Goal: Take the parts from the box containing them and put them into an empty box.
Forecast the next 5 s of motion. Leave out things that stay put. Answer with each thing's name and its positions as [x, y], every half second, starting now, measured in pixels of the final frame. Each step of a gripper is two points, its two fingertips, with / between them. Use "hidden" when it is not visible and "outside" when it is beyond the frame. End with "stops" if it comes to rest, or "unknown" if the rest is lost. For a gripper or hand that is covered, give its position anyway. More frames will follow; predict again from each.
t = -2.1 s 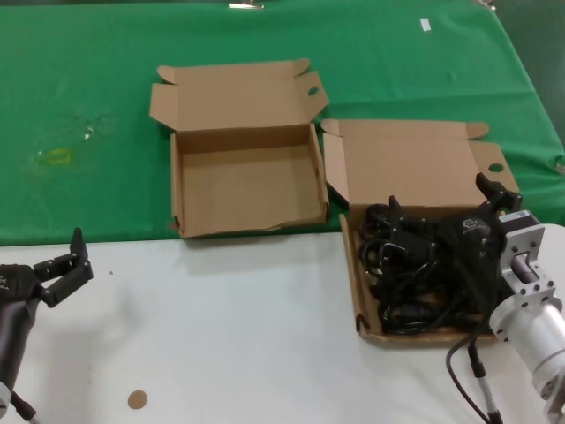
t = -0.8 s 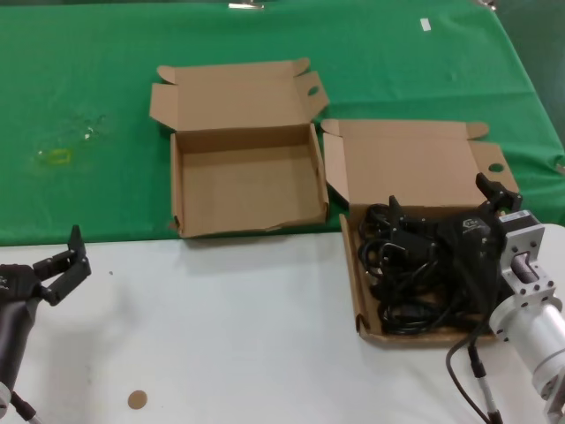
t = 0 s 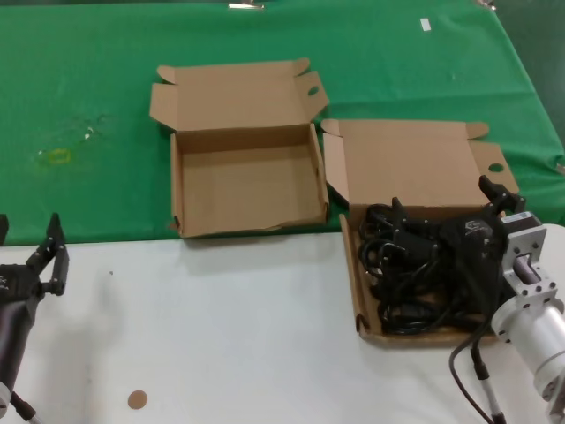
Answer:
bundled black power cord: [424, 258] [424, 258] [424, 258] [424, 258] [424, 258] [424, 258] [427, 254] [430, 248] [391, 205] [287, 159] [242, 153]
robot's left gripper: [3, 226]/[62, 222] [23, 221]/[45, 219] [30, 219]/[38, 219] stops
robot's right gripper: [399, 203]/[482, 182] [405, 195]/[485, 157] [426, 248]/[466, 167] [482, 299]/[472, 208] [465, 277]/[446, 197] [452, 275]/[437, 213] [444, 271]/[434, 234] [446, 259]/[442, 245] [411, 202]/[409, 187] [295, 164]/[293, 149] [240, 160]/[239, 147]

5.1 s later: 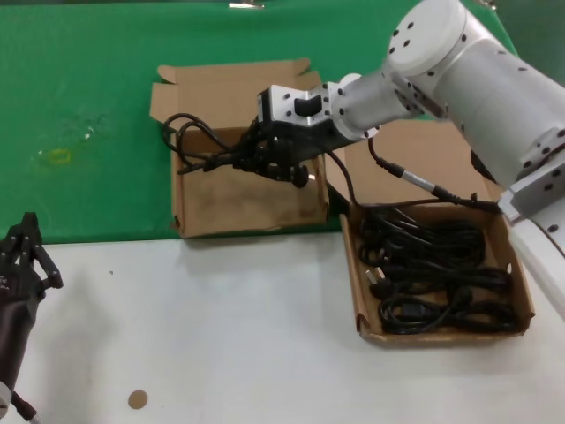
robot's left gripper: [31, 219]/[37, 219] [31, 219]/[37, 219] [31, 219]/[37, 219] [31, 219]/[37, 219] [26, 220]/[41, 219] [8, 224]/[57, 221] outside/[71, 225] outside/[79, 230] stops
robot's right gripper: [240, 162]/[239, 148] [248, 146]/[247, 133] [250, 148]/[250, 119] [251, 155]/[251, 102] [224, 191]/[237, 119] [213, 209]/[248, 139] [240, 209]/[294, 153] [301, 205]/[370, 167] [381, 203]/[463, 181] [392, 203]/[475, 183] [392, 203]/[475, 183]

